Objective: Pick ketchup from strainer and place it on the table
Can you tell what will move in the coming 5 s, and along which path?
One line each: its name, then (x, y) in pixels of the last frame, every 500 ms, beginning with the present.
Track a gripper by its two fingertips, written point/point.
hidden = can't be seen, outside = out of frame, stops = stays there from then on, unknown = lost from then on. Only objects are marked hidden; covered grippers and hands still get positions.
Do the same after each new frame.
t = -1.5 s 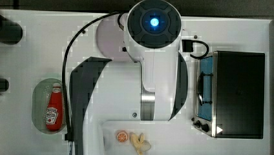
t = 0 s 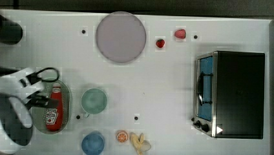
red ketchup bottle: (54, 109) (54, 109) (54, 109) (56, 108) (56, 107) (45, 107) (27, 108) (37, 89) (85, 73) (119, 74) (140, 81)
gripper: (52, 102)/(27, 97) (42, 108)/(18, 108) (54, 106)/(33, 106) (64, 107)/(46, 107) (62, 108)/(49, 108) (52, 111)/(39, 109) (27, 114)/(11, 112) (38, 97)/(20, 94) (90, 75)/(73, 70) (141, 69)/(125, 65) (151, 77)/(138, 74)

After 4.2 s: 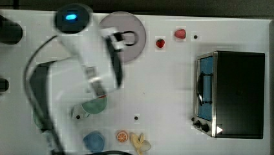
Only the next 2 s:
red ketchup bottle: (104, 70) (126, 76) (145, 83) (145, 86) (145, 86)
gripper: (110, 72)/(95, 67) (149, 69)/(134, 65) (151, 86)/(138, 83) (149, 94)/(132, 89) (159, 84)/(139, 78)

